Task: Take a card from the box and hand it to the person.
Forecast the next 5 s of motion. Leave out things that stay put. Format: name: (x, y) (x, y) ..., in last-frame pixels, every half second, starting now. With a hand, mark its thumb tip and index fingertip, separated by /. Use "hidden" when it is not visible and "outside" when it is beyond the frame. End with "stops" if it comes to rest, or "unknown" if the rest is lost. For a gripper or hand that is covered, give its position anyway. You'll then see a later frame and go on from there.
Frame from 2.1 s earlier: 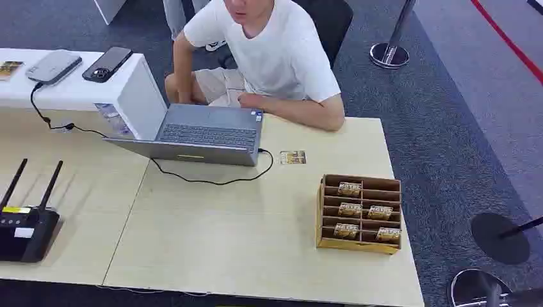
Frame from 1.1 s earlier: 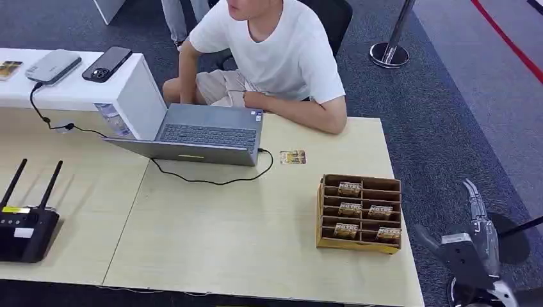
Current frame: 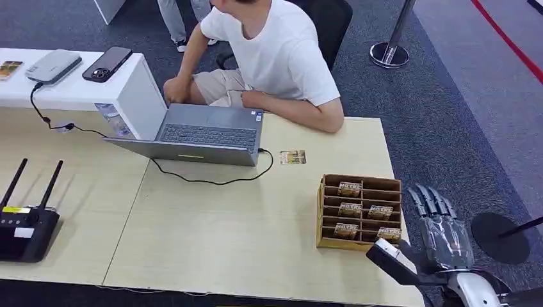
robot hand: (399, 242)/(408, 188) (386, 247)/(387, 193) (386, 247)/(391, 192) (388, 250)/(394, 197) (389, 254)/(396, 203) (398, 242)/(392, 227) (399, 239)/(396, 220) (398, 244)/(397, 206) (396, 241)/(391, 217) (394, 242)/(388, 218) (391, 243)/(387, 218)
human hand on the left: (181, 101)/(172, 103) (182, 99)/(173, 102) (205, 100)/(200, 106) outside outside outside outside outside outside outside outside

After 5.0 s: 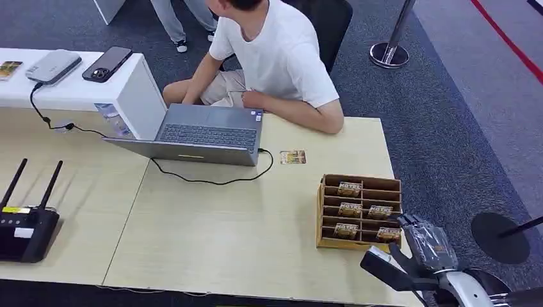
robot hand: (391, 243)/(387, 218) (391, 244)/(385, 219) (390, 245)/(384, 220) (389, 248)/(383, 224) (389, 250)/(382, 227) (390, 251)/(384, 230) (392, 250)/(387, 233) (392, 248)/(388, 234) (393, 245)/(391, 240) (394, 245)/(391, 240) (393, 238)/(390, 233)

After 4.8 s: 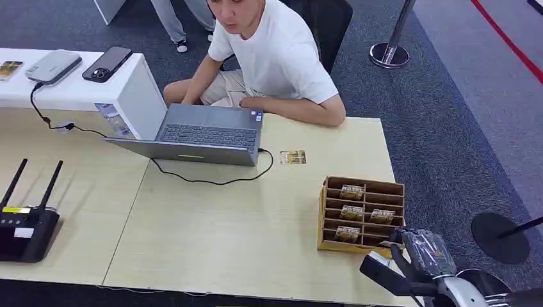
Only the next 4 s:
yellow hotel card: (390, 244) (387, 224) (361, 198) (334, 172) (308, 147) (293, 144) (292, 153) stops
robot hand: (394, 246)/(391, 241) (392, 227)/(389, 222) (366, 203)/(363, 197) (339, 178)/(337, 172) (313, 153)/(311, 148) (307, 157)/(300, 120) (344, 140)/(356, 94) (419, 180)/(440, 140) (501, 236)/(526, 204)
human hand on the right: (243, 98)/(240, 105) (243, 98)/(240, 105) (265, 113)/(266, 118) (287, 127)/(291, 131) (310, 141)/(316, 144) (297, 138)/(302, 146) (288, 148)/(288, 159) (306, 160)/(311, 169) (331, 171)/(344, 177)

